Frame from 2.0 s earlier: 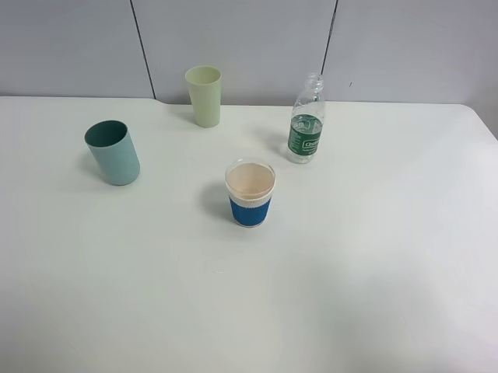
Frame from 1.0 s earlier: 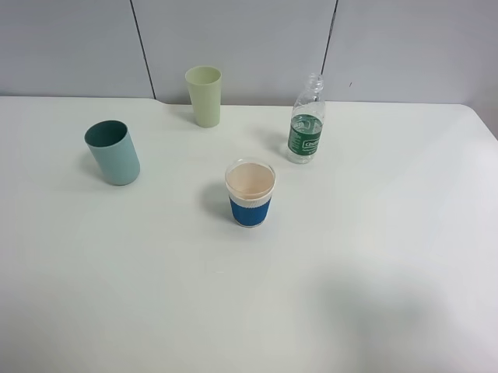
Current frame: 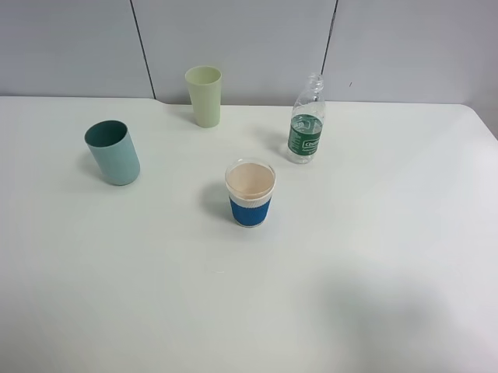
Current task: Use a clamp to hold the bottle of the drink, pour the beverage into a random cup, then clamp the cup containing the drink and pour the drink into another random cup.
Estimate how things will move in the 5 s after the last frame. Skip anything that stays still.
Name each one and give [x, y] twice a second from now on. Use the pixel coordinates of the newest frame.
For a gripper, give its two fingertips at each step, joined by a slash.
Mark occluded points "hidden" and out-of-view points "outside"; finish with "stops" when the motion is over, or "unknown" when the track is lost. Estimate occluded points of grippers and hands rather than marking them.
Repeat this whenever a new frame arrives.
black robot gripper: outside outside outside outside outside outside outside [47, 212]/[30, 197] [95, 197]/[72, 174] [122, 187]/[91, 165] [141, 174]/[96, 151]

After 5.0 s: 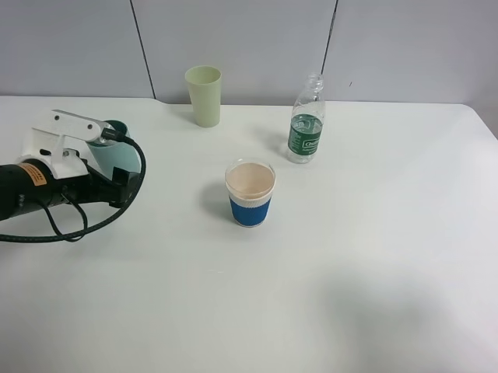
teal plastic cup: [113, 152] [114, 151] [114, 151] [118, 150] [123, 149] [119, 139] [105, 105] [115, 71] [140, 58] [148, 54] [156, 51]
black robot gripper: [141, 176]/[97, 152] [143, 163]/[90, 145] [138, 158]/[87, 144] [152, 155]/[101, 139] [160, 154]/[111, 138] [151, 143]/[106, 129] [140, 116]/[91, 100] [150, 95]/[102, 74] [170, 82]/[132, 57] [176, 76]/[139, 49] [181, 71]/[144, 41]

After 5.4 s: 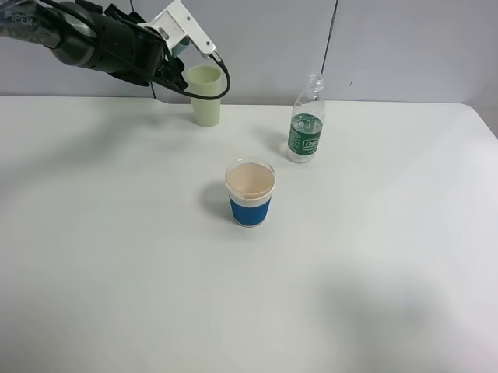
teal plastic cup: [162, 48] [160, 43] [159, 37] [157, 29] [155, 21] [154, 17] [154, 14] [160, 12] [168, 9] [173, 7] hidden
black robot gripper: [184, 68]/[148, 35] [184, 66]/[146, 24] [181, 62]/[147, 15] [181, 54]/[148, 6] [177, 48]/[146, 1] [173, 44]/[146, 0] [168, 41]/[150, 0] [169, 39]/[161, 0] [169, 37]/[172, 0] [169, 30]/[174, 0] [161, 27]/[148, 7]

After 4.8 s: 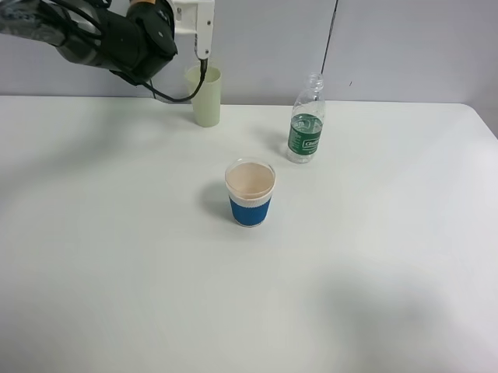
teal plastic cup: hidden hidden hidden [93, 64] [113, 97] [134, 131] [146, 157] [149, 168] stops
black robot gripper: [166, 19]/[160, 0] [154, 39]/[130, 18] [143, 58]/[100, 37] [132, 78]/[70, 55] [147, 112]/[92, 90] [164, 146]/[116, 126] [173, 171]/[129, 151] [176, 181]/[132, 162] [157, 165]/[106, 144] [133, 145]/[73, 119] [114, 129]/[48, 100]

